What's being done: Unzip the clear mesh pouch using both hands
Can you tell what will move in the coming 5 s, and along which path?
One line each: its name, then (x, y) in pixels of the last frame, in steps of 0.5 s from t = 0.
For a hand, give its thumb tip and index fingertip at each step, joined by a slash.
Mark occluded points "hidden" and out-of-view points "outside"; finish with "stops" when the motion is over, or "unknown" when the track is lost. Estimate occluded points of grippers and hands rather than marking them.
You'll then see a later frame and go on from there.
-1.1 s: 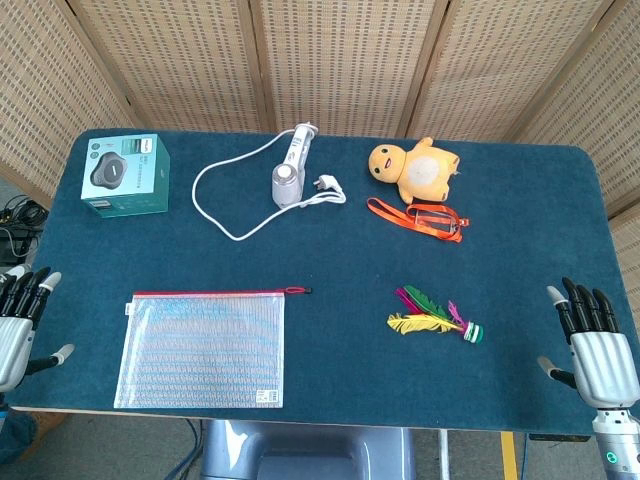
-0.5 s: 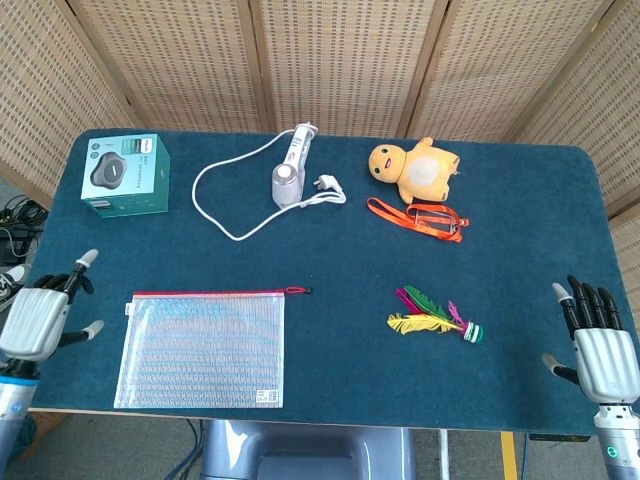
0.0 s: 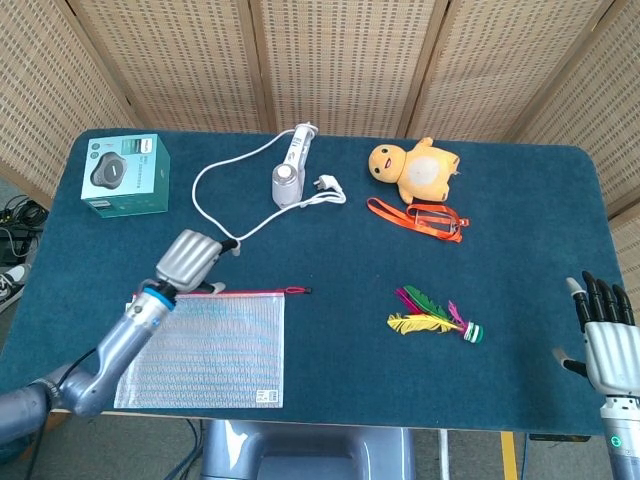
clear mesh pouch with red zipper: (204, 349) (204, 349) (204, 349) (204, 349) (204, 349) (207, 348) (222, 341) (251, 324) (273, 312) (282, 308) (285, 305)
left hand: (223, 286)/(237, 253) (286, 288)/(295, 268) (299, 291)/(305, 278) (297, 293)/(303, 283) (299, 295)/(305, 286) (300, 292)/(304, 285) (307, 282)/(311, 275) (320, 262)/(323, 256) (331, 250)/(334, 244) (340, 246)/(342, 240) (342, 243)/(345, 237)
right hand: (556, 351)/(569, 279) (560, 351)/(573, 281) (567, 352)/(583, 281) (565, 352)/(582, 281) (566, 352)/(583, 281) (564, 350)/(581, 279) (558, 339)/(575, 268) (500, 308)/(505, 250) (421, 294)/(420, 251) (369, 281)/(366, 246) (354, 277)/(352, 244)

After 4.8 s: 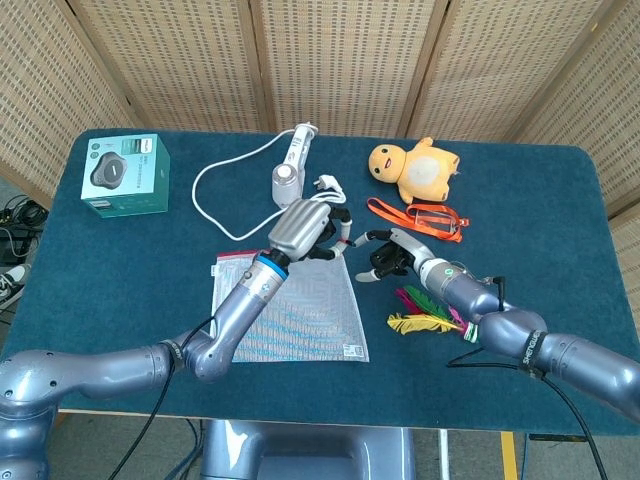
clear mesh pouch with red zipper: (284, 306) (286, 304) (288, 302) (291, 298) (298, 295) (313, 288) (323, 280) (334, 262) (346, 247) (348, 242) (327, 248)
left hand: (343, 244)/(345, 238) (342, 241)/(344, 235) (341, 240)/(344, 233) (341, 240)/(344, 233) (331, 237)/(333, 230) (314, 235)/(317, 227) (299, 231)/(303, 223) (265, 218)/(267, 211) (237, 210)/(239, 203) (228, 209)/(230, 190) (230, 219)/(231, 152)
right hand: (357, 278)/(354, 244) (351, 274)/(348, 243) (345, 268)/(344, 243) (344, 257)/(344, 245) (349, 253)/(351, 244) (356, 242)/(358, 234) (366, 230)/(367, 221) (393, 214)/(396, 205) (418, 205)/(424, 197) (428, 209)/(439, 192) (425, 229)/(449, 175)

